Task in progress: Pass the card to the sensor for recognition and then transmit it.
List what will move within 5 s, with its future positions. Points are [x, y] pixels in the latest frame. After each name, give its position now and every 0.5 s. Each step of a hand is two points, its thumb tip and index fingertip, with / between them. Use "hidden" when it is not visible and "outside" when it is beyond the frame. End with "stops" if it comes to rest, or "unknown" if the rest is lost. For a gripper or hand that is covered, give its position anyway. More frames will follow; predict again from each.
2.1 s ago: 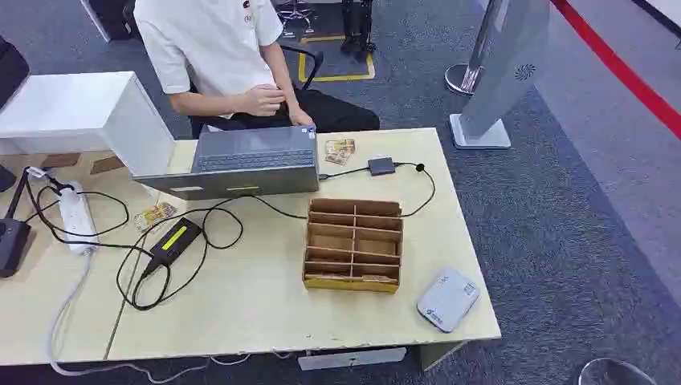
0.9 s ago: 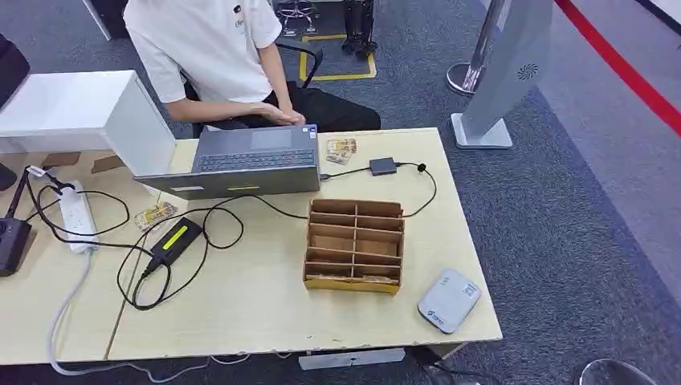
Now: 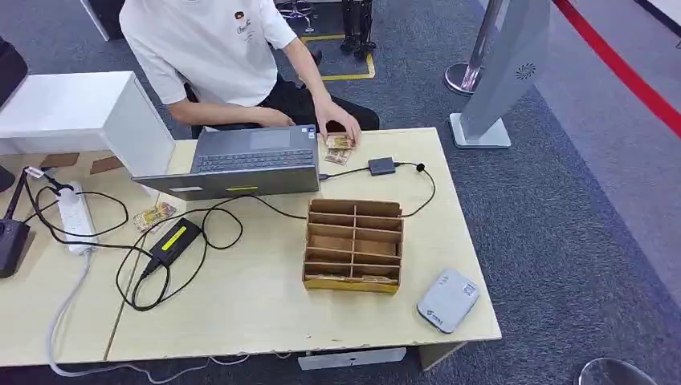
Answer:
yellow printed card: [339, 141] [302, 111] [281, 116] [274, 119] [271, 119] [268, 119] [267, 119] [271, 121] [314, 97] [395, 111] [449, 137]
human hand on the left: [287, 118]/[294, 127] [287, 105]/[297, 117] [273, 110]/[280, 118] [267, 112]/[274, 122] [264, 115]/[270, 124] [261, 119]/[266, 126] [261, 118]/[265, 127] [262, 117]/[265, 126] [251, 122]/[255, 131] [249, 127]/[253, 136] [243, 129]/[247, 138]
human hand on the right: [326, 139]/[351, 143] [302, 106]/[301, 117] [276, 113]/[282, 120] [270, 116]/[278, 122] [268, 115]/[276, 120] [266, 115]/[274, 118] [259, 114]/[273, 122] [268, 115]/[276, 122] [313, 91]/[321, 94] [389, 106]/[399, 108] [442, 127]/[451, 126]

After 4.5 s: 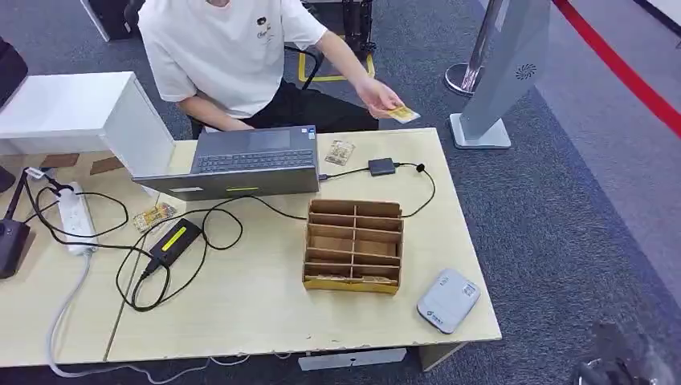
yellow printed card: [401, 113] [452, 138] [485, 154] [459, 154] [398, 150] [394, 146] [398, 141] [405, 153] [421, 214] [436, 273] [434, 302]
human hand on the left: [249, 128]/[253, 136] [242, 129]/[247, 138] [237, 130]/[243, 139] [236, 130]/[243, 139] [236, 130]/[243, 139] [236, 130]/[243, 139] [236, 129]/[242, 139] [237, 127]/[243, 136] [243, 120]/[248, 129] [248, 113]/[254, 123] [256, 114]/[261, 126]
human hand on the right: [395, 107]/[404, 110] [445, 128]/[454, 127] [476, 141]/[483, 138] [450, 142]/[459, 140] [394, 140]/[407, 140] [389, 138]/[401, 138] [378, 125]/[372, 131] [351, 113]/[333, 126] [280, 112]/[274, 125] [217, 111]/[221, 123] [240, 112]/[240, 126]
five-fingered robot hand: outside outside outside [495, 177]/[525, 114] [391, 157]/[395, 87] [384, 158]/[388, 89] [387, 147]/[393, 110] [395, 153]/[402, 144] [411, 214]/[416, 204] [427, 272]/[429, 263] [424, 302]/[427, 293]

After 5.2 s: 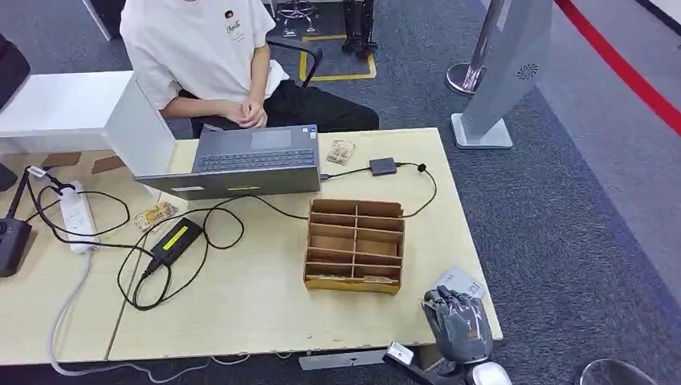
yellow printed card: [435, 305] [446, 282] [428, 185] [372, 159] [340, 142] [339, 144] stops
human hand on the right: [245, 113]/[244, 126] [246, 114]/[246, 127] [335, 114]/[350, 117] [331, 131]/[347, 130] [331, 138]/[346, 138] [331, 137]/[346, 145] [325, 147]/[342, 157] [282, 103]/[288, 107] outside outside outside
five-fingered robot hand: [425, 305]/[429, 296] [435, 281]/[438, 272] [418, 186]/[424, 175] [365, 167]/[364, 145] [338, 166]/[333, 124] [355, 200]/[360, 137] [381, 259]/[397, 198] [395, 315]/[403, 256] [382, 317]/[384, 256] [372, 306]/[376, 245] [367, 299]/[371, 238]

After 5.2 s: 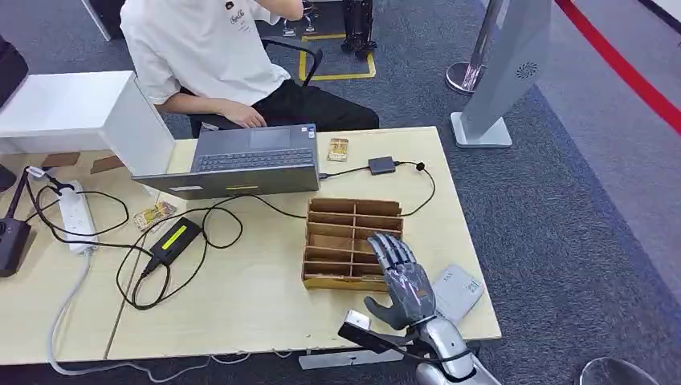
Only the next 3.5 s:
yellow printed card: [376, 280] [376, 280] [376, 280] [374, 282] [373, 279] [372, 278] [358, 239] [361, 166]
human hand on the right: outside outside outside outside outside outside [267, 70]/[277, 82] [303, 111]/[328, 111]
five-fingered robot hand: [367, 299]/[370, 238] [367, 299]/[371, 238] [370, 304]/[375, 244] [375, 288]/[377, 261] [379, 277]/[378, 269] [379, 276]/[378, 268] [368, 234]/[368, 224] [372, 162]/[373, 150]

